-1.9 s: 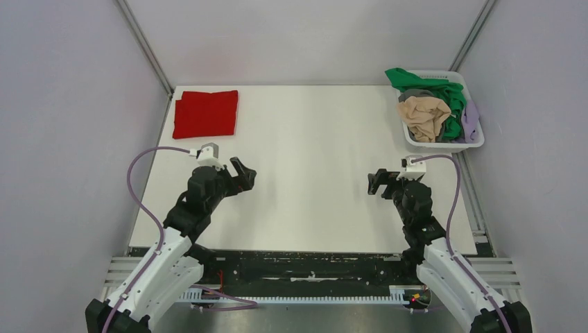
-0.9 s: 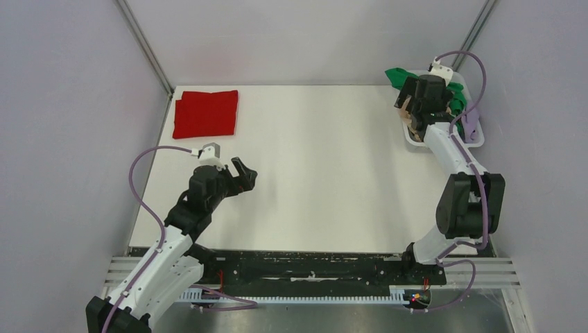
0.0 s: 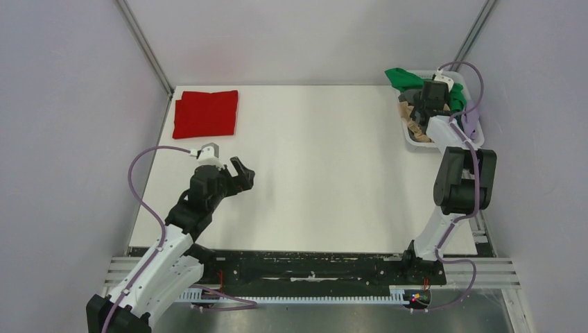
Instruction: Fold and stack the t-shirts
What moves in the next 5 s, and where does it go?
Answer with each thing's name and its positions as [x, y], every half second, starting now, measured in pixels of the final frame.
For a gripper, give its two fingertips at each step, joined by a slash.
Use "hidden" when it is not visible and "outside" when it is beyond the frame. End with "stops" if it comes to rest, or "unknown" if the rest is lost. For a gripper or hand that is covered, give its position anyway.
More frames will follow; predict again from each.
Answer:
tan t-shirt: [424, 120] [437, 105] [446, 96] [438, 104] [431, 111] [431, 110] [431, 107] [440, 88] [454, 62] [445, 47] [392, 59]
robot's right gripper: [421, 114]/[421, 115] [449, 91]/[449, 91] [466, 60]/[467, 60] [427, 96]/[451, 102] [441, 80]/[473, 87] [422, 102]/[438, 107] [433, 100]/[434, 100] [473, 50]/[473, 50] outside/[512, 0] outside [349, 9]/[349, 9]

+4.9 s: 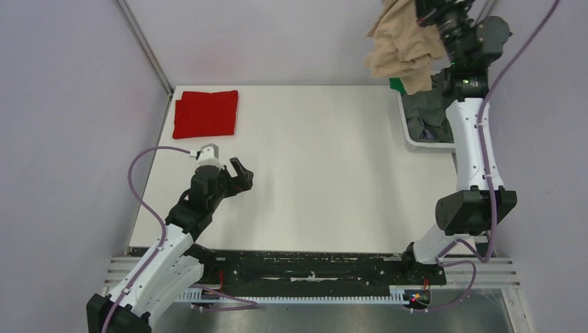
tan t-shirt: [407, 44] [293, 155] [297, 175] [297, 176] [297, 176] [301, 170] [315, 175] [320, 177] [322, 176] [321, 170] [313, 144]
robot's left gripper: [228, 179]/[251, 173] [220, 180]/[243, 171] [217, 188]/[240, 176] [219, 193]/[241, 180] [217, 194]/[239, 180] [222, 194]/[243, 180] [241, 197]/[261, 185] [268, 198]/[289, 194] [286, 184]/[298, 183] [286, 168]/[286, 168] [243, 125]/[243, 125]
robot's right gripper: outside [328, 98]/[330, 97] [345, 147]/[371, 140] [272, 221]/[286, 198] [261, 219]/[277, 203] [296, 204]/[297, 204] [343, 169]/[344, 169] [353, 168]/[353, 168] [355, 169]/[355, 169] [363, 166]/[363, 166] [397, 132]/[397, 132]

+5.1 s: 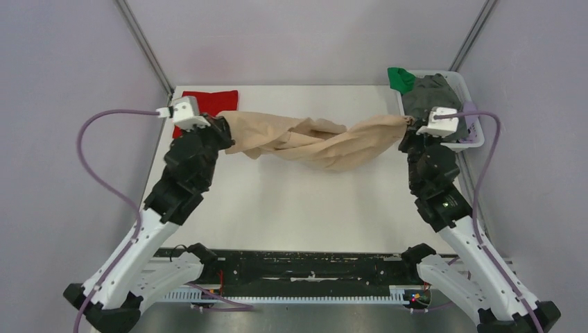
tan t-shirt: [312, 141] [286, 152] [310, 188] [309, 190] [308, 190] [308, 190] [308, 189] [311, 189] [317, 186] [293, 175] [294, 183]
robot's left gripper: [226, 115]/[226, 115] [150, 115]/[150, 115] [221, 123]/[222, 123] [238, 140]/[260, 132] [247, 196]/[264, 191] [250, 202]/[262, 199] [257, 198]/[259, 198] [256, 188]/[256, 188] [248, 134]/[248, 134] [152, 91]/[152, 91] [90, 116]/[90, 116]
robot's right gripper: [411, 119]/[412, 119] [464, 115]/[464, 115] [407, 135]/[407, 135] [391, 156]/[391, 156] [386, 158]/[386, 158] [386, 158]/[387, 158] [386, 159]/[387, 159] [387, 159]/[387, 159] [397, 132]/[397, 132] [471, 76]/[472, 76] [555, 91]/[556, 91]

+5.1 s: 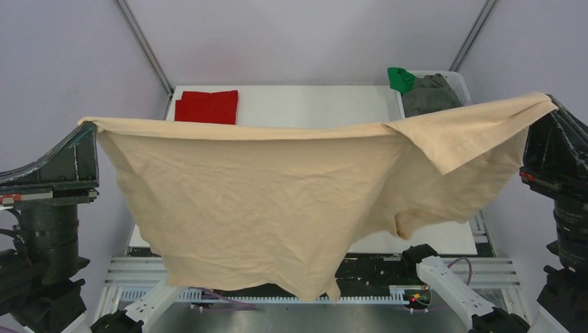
tan t-shirt: [300, 189] [310, 191] [309, 194] [308, 195] [308, 195] [308, 187] [309, 168] stops
robot's left gripper: [91, 116]/[91, 116] [188, 91]/[188, 91] [225, 119]/[243, 110] [233, 107]/[254, 96] [251, 154]/[273, 148] [251, 147]/[272, 140] [251, 134]/[272, 126] [247, 148]/[270, 140] [212, 220]/[232, 203] [211, 227]/[222, 212] [215, 217]/[217, 214]
robot's right gripper: [543, 87]/[545, 87] [416, 69]/[417, 69] [355, 106]/[376, 102] [352, 113]/[377, 109] [354, 166]/[378, 163] [351, 156]/[374, 154] [349, 132]/[372, 130] [366, 132]/[393, 132] [374, 156]/[400, 158] stops

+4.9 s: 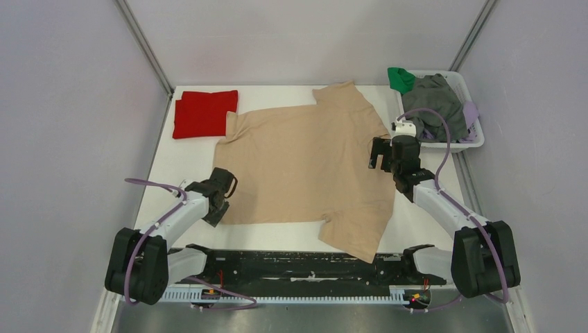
tan t-shirt: [310, 166] [310, 166] [310, 166] [310, 166] [310, 168] [310, 171] [307, 163] [306, 154] stops
robot's left gripper: [213, 221]/[219, 213] [215, 213]/[215, 213] [210, 207]/[210, 207] [216, 205]/[216, 205] [216, 204]/[216, 204] [210, 212]/[210, 212] [215, 203]/[215, 203] [217, 181]/[217, 181] [215, 171]/[215, 171] [204, 166]/[220, 147] [225, 171]/[241, 153]
robot's right gripper: [374, 156]/[400, 158] [374, 158]/[400, 159] [345, 197]/[367, 187] [347, 252]/[360, 238] [351, 250]/[353, 249] [355, 253]/[355, 253] [346, 211]/[346, 211] [351, 174]/[351, 174] [350, 156]/[350, 156] [345, 133]/[370, 128] [338, 165]/[361, 159]

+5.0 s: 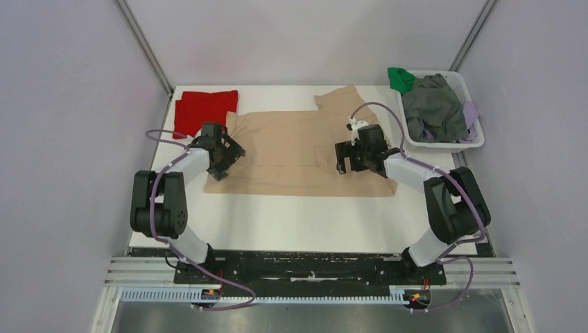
tan t-shirt: [304, 151] [307, 157] [309, 171] [311, 185] stops
robot's left gripper: [227, 173]/[242, 156] [229, 180]/[244, 163] [225, 211]/[241, 192] [223, 223]/[238, 203] [215, 190]/[231, 170] [213, 153]/[226, 140] [218, 146]/[226, 140] [228, 142]/[228, 142] stops
robot's right gripper: [338, 167]/[360, 161] [348, 190]/[371, 185] [354, 205]/[377, 201] [355, 215]/[378, 212] [354, 188]/[379, 185] [349, 175]/[373, 171] [350, 174]/[375, 171] [353, 173]/[378, 170] [341, 120]/[366, 120] [340, 106]/[361, 106] [345, 115]/[361, 115]

